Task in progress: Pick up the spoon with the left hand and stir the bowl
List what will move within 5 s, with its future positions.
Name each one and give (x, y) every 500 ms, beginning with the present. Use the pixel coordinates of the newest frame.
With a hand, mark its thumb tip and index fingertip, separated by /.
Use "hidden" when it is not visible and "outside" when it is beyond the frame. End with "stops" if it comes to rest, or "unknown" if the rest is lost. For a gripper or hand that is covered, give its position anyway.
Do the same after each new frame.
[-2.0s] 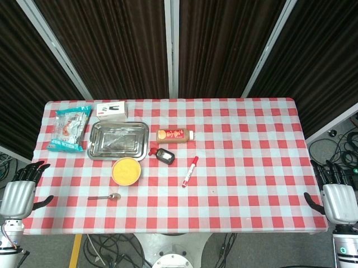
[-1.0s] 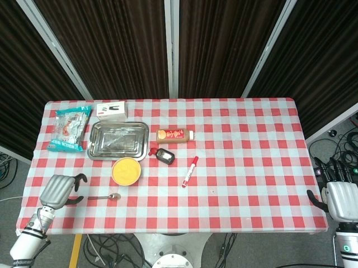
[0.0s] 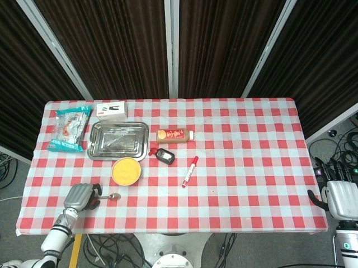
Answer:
metal spoon: (105, 197) (105, 198) (99, 189) (112, 171) (119, 169) (119, 169) (119, 169) (119, 169) (120, 169) (119, 165) (119, 166)
left robot hand: (99, 202)/(100, 195) (99, 200)/(100, 195) (91, 190)/(92, 186) (104, 172)/(106, 167) (112, 171)/(116, 161) (115, 173)/(119, 164) (115, 173)/(116, 166) (115, 172)/(117, 166) (115, 170)/(117, 165) (114, 165)/(118, 160) (117, 165)/(122, 161)
right robot hand: (309, 191)/(316, 158) (309, 191)/(317, 158) (310, 190)/(318, 157) (313, 191)/(321, 158) (313, 190)/(321, 157) (319, 185)/(328, 152) (319, 187)/(329, 155) stops

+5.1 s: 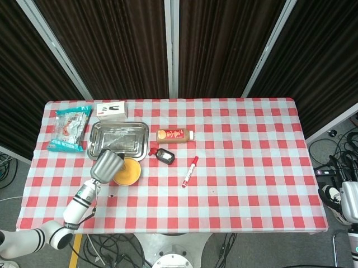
left robot hand: (118, 165)/(123, 161) (117, 166)/(122, 161) (119, 168)/(124, 163) (114, 163)/(118, 158) (117, 165)/(122, 160) (119, 168)/(124, 163) (116, 165)/(120, 160) (119, 166)/(124, 161) (119, 167)/(123, 162) (127, 168)/(131, 163) (128, 168)/(133, 163)
right robot hand: (319, 189)/(330, 156) (319, 189)/(330, 156) (319, 190)/(330, 156) (319, 189)/(329, 156) (320, 190)/(330, 157) (320, 190)/(331, 157) (320, 191)/(332, 157) (319, 191)/(331, 157) (321, 191)/(333, 158) (325, 193)/(336, 159) (327, 193)/(337, 160)

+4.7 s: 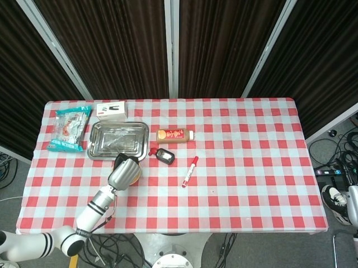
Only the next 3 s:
metal spoon: hidden hidden (129, 170) (126, 168) (121, 155) (115, 140) (111, 140)
left robot hand: (132, 168)/(136, 163) (126, 168)/(130, 163) (128, 167)/(133, 162) (126, 166)/(131, 161) (118, 152)/(122, 147) (107, 139)/(111, 132) (103, 142)/(106, 121)

